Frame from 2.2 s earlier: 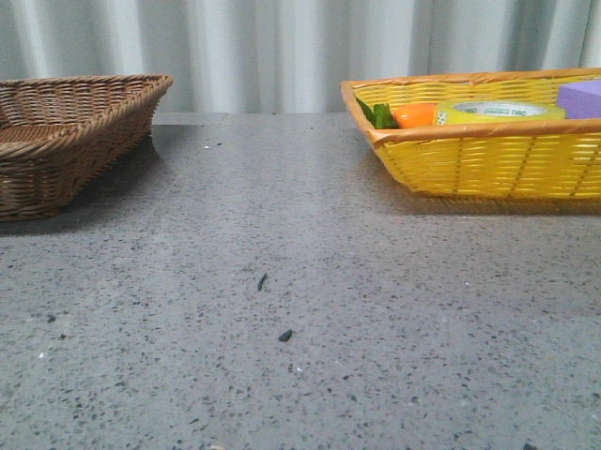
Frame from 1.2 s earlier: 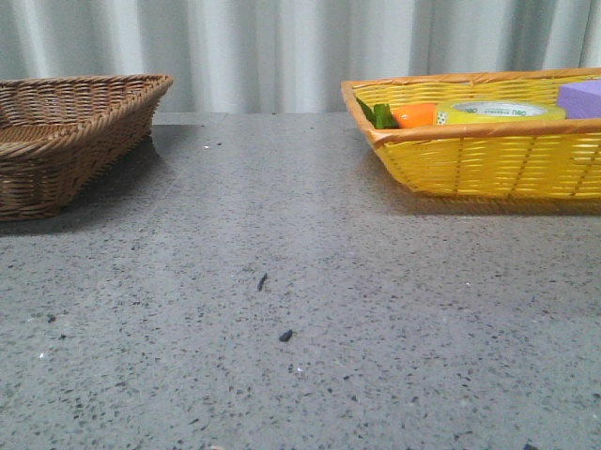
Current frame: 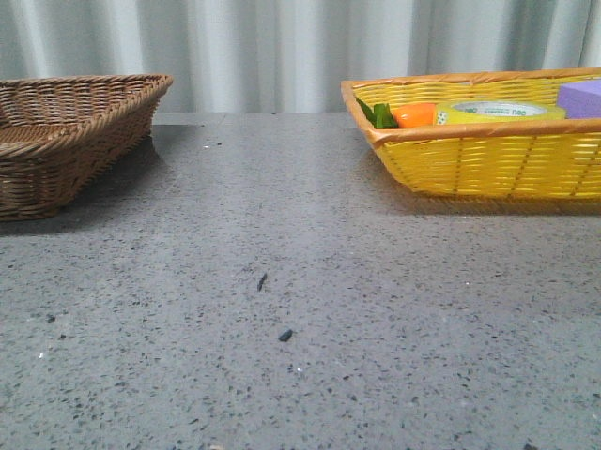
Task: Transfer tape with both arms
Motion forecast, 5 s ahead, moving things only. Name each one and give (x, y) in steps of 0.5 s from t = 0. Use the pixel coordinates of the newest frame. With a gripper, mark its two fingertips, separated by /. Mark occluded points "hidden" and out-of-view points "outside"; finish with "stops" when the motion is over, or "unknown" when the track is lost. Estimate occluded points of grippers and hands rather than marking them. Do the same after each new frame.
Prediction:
yellow tape roll: (501, 134) (501, 134) (501, 134) (501, 134) (501, 134) (501, 134) (501, 134) (512, 134) (522, 121) hidden (256, 120)
right black gripper: outside outside outside outside outside outside outside outside (451, 118)/(485, 110) outside (193, 118)/(223, 106)

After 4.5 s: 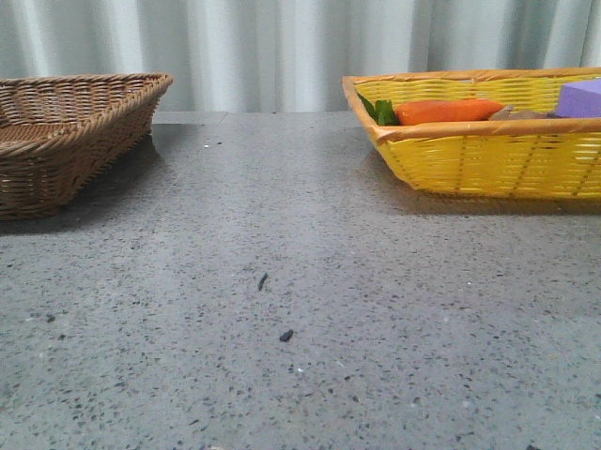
yellow tape roll: hidden (256, 120) (245, 153) (241, 158) (241, 158) (241, 158) (241, 158) (256, 116) hidden (10, 38) (5, 99)
left black gripper: outside outside outside outside (183, 16)/(228, 2) (179, 84)/(233, 82) (191, 134)/(242, 138) (198, 99)/(228, 97) outside outside outside

